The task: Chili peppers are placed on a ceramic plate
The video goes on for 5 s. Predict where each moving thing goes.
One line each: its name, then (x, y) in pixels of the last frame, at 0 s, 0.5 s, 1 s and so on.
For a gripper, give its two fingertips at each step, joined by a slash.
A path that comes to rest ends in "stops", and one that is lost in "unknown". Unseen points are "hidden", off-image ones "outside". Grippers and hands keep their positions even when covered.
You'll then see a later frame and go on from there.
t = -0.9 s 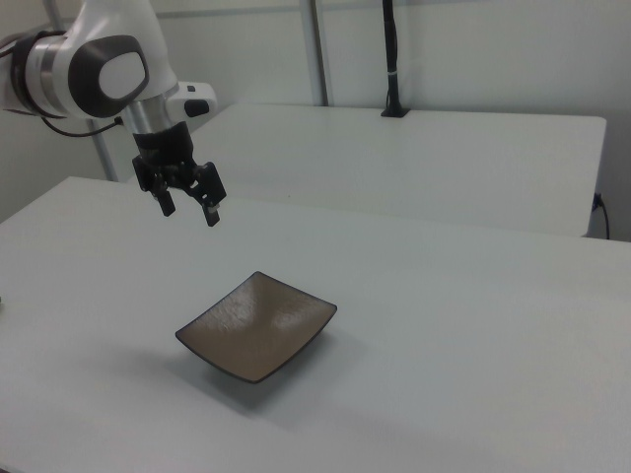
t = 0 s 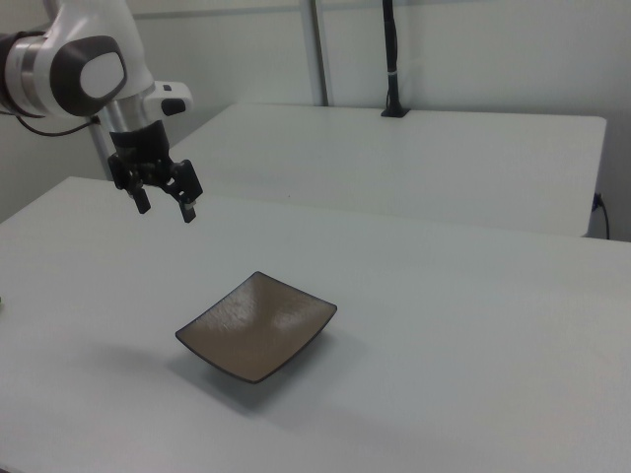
green chili pepper: (0, 302) (0, 302) (0, 302) (0, 302) (0, 302) (0, 302) (0, 302) (3, 285) (30, 269) (105, 273) (181, 277)
gripper: (191, 219)/(149, 212) (134, 225)/(90, 217) (53, 250)/(7, 243) outside outside outside outside outside (18, 265)/(2, 264) (110, 235)/(92, 237) (193, 255)/(174, 259)

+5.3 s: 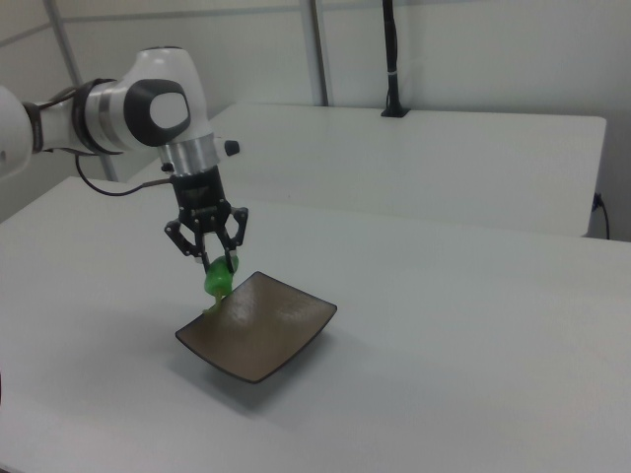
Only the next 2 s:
green chili pepper: (220, 279) (238, 300) (256, 321) stops
gripper: (231, 271)/(212, 275) (255, 268)/(208, 277) (232, 245)/(188, 240) (190, 224)/(146, 217) (190, 235)/(146, 231)

